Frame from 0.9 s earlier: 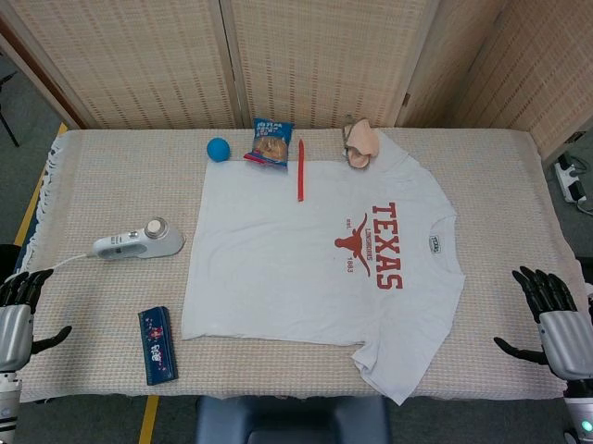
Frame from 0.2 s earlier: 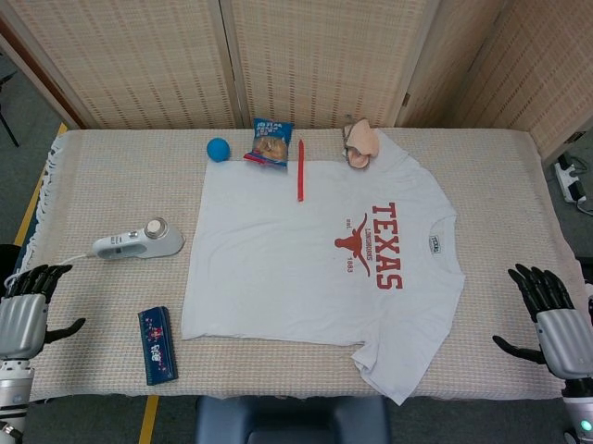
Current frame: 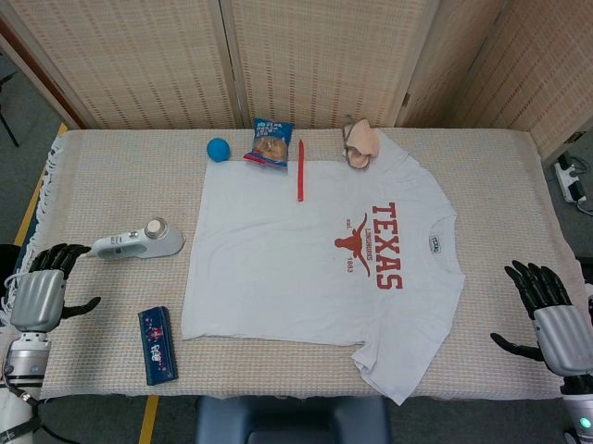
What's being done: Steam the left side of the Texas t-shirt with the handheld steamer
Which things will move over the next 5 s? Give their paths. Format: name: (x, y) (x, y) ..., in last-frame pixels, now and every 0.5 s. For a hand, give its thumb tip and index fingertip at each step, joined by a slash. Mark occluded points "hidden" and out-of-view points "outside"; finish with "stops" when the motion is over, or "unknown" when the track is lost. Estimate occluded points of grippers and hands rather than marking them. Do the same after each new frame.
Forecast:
white handheld steamer: (143, 241) (143, 241) (143, 241) (146, 241) (151, 240) (164, 231) (230, 265) (257, 282) (243, 275) (198, 256) (185, 244)
left robot hand: (100, 299)/(91, 249) (133, 260)/(131, 216) (135, 247)/(132, 214) (138, 248)/(137, 224) (142, 245)/(143, 228) (152, 236)/(151, 219) (214, 264)/(221, 249) (242, 280)/(249, 265) (230, 272)/(237, 257) (186, 257)/(191, 241) (175, 248)/(178, 230)
right robot hand: (491, 335)/(505, 267) (499, 336)/(515, 268) (502, 336)/(519, 268) (498, 336)/(513, 269) (482, 340)/(488, 275) (435, 342)/(420, 298) (408, 352)/(386, 319) (401, 357)/(378, 327) stops

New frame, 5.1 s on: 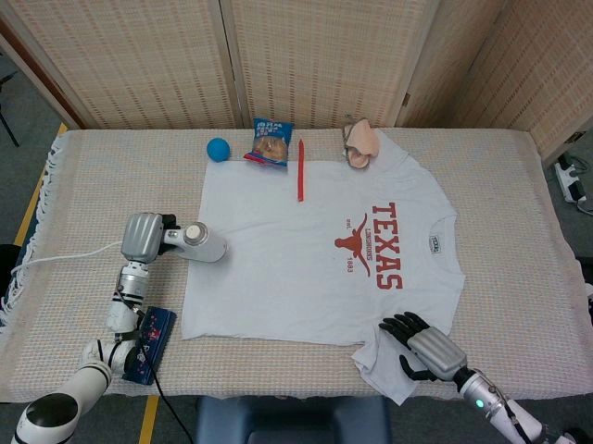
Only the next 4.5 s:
white handheld steamer: (184, 242) (218, 252) (233, 270) (245, 300) (241, 303) (185, 258) (156, 248) (147, 248) stops
left robot hand: (174, 246)/(178, 228) (207, 252)/(212, 236) (221, 269)/(227, 253) (230, 296)/(240, 282) (226, 299)/(237, 284) (172, 259)/(177, 243) (146, 252)/(149, 219) (131, 253)/(127, 197) (127, 262)/(117, 207) (90, 288)/(76, 238)
right robot hand: (401, 356)/(379, 326) (404, 355)/(381, 324) (402, 355)/(380, 325) (402, 357)/(380, 327) (405, 356)/(383, 325) (414, 345)/(391, 311) (418, 342)/(395, 307) (422, 339)/(400, 303) (432, 333)/(414, 293) (465, 332)/(478, 264)

